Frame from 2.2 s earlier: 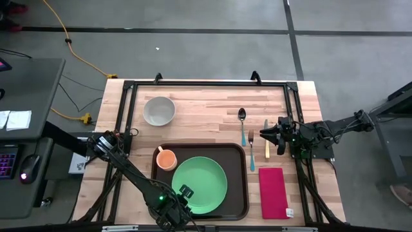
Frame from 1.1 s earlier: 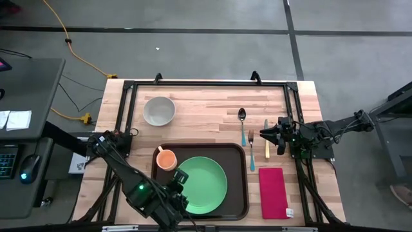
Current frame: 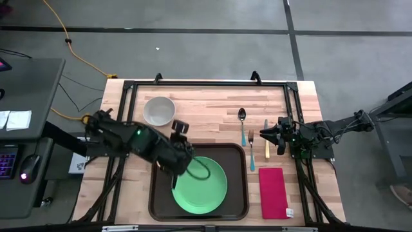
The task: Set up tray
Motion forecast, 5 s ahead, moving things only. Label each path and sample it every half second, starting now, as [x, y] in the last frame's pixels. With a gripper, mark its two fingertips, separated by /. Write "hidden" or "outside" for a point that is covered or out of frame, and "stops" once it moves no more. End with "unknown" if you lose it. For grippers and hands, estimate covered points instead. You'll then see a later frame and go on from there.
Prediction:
robot's left gripper: [188, 141]/[186, 148] [179, 123]/[178, 130] [175, 118]/[174, 125] [165, 106]/[165, 113] [156, 101]/[157, 108] [154, 99]/[155, 105] [148, 91]/[151, 97] [139, 88]/[142, 93] [138, 91]/[142, 96] [140, 95]/[144, 100] [140, 103]/[144, 106]

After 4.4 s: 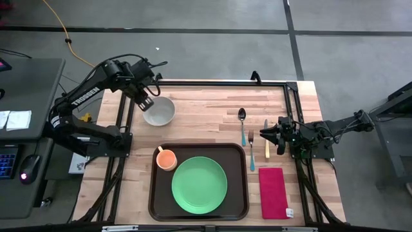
robot's left gripper: [140, 94]/[143, 98] [140, 100]/[145, 103] [135, 111]/[140, 114] [135, 111]/[140, 114] [136, 108]/[141, 110] [142, 116]/[148, 118] [143, 117]/[148, 118] [141, 115]/[147, 116] [141, 113]/[146, 114] [144, 116]/[149, 117] [145, 116]/[150, 117]

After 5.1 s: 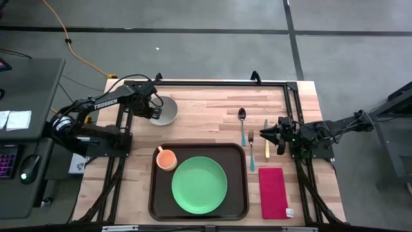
grey bowl: [162, 111] [162, 115] [161, 118] [162, 117] [165, 112] [171, 106] [171, 103] [172, 103] [176, 110] [177, 115] [178, 119]
robot's left gripper: [145, 116]/[150, 117] [145, 116]/[150, 117] [147, 115]/[147, 115] [148, 114]/[148, 114] [152, 107]/[152, 107] [158, 99]/[158, 99] [157, 96]/[157, 96] [159, 97]/[159, 97] [163, 102]/[163, 102] [166, 108]/[166, 108] [167, 109]/[167, 109]

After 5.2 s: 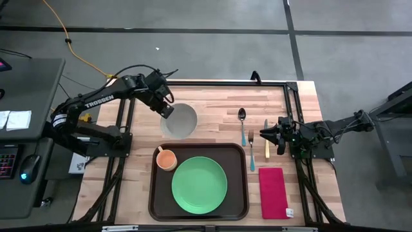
grey bowl: [179, 121] [183, 126] [188, 131] [191, 135] [190, 138] [189, 148] [189, 152] [189, 154] [189, 163] [189, 169] [189, 173]
robot's left gripper: [168, 112]/[169, 112] [173, 118]/[173, 118] [179, 119]/[179, 119] [183, 121]/[183, 121] [182, 123]/[182, 123] [182, 134]/[182, 134] [181, 136]/[181, 136] [182, 137]/[182, 137] [184, 147]/[184, 147] [184, 152]/[184, 152] [185, 153]/[185, 153]

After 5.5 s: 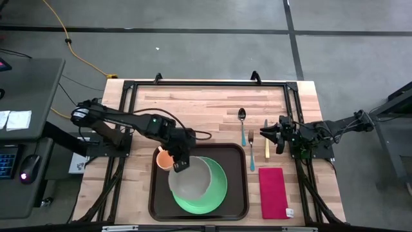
grey bowl: [190, 178] [191, 180] [192, 183] [194, 184] [198, 186] stops
robot's left gripper: [186, 160]/[186, 161] [188, 163]/[188, 163] [188, 165]/[188, 165] [188, 166]/[189, 166] [192, 168]/[193, 168] [195, 169]/[195, 169] [193, 166]/[194, 166] [194, 167]/[194, 167] [196, 166]/[196, 166] [195, 168]/[195, 168] [195, 170]/[195, 170]

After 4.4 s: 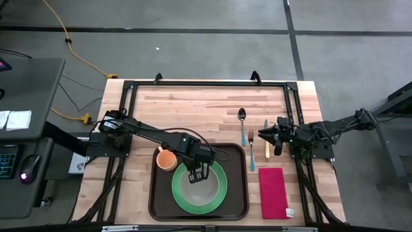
robot's left gripper: [195, 167]/[195, 167] [195, 170]/[195, 170] [194, 169]/[194, 169] [195, 168]/[195, 168] [195, 167]/[195, 169] [195, 166]/[195, 168] [195, 166]/[195, 169] [194, 168]/[195, 170] [195, 165]/[195, 168] [198, 158]/[198, 160] [196, 145]/[197, 148]

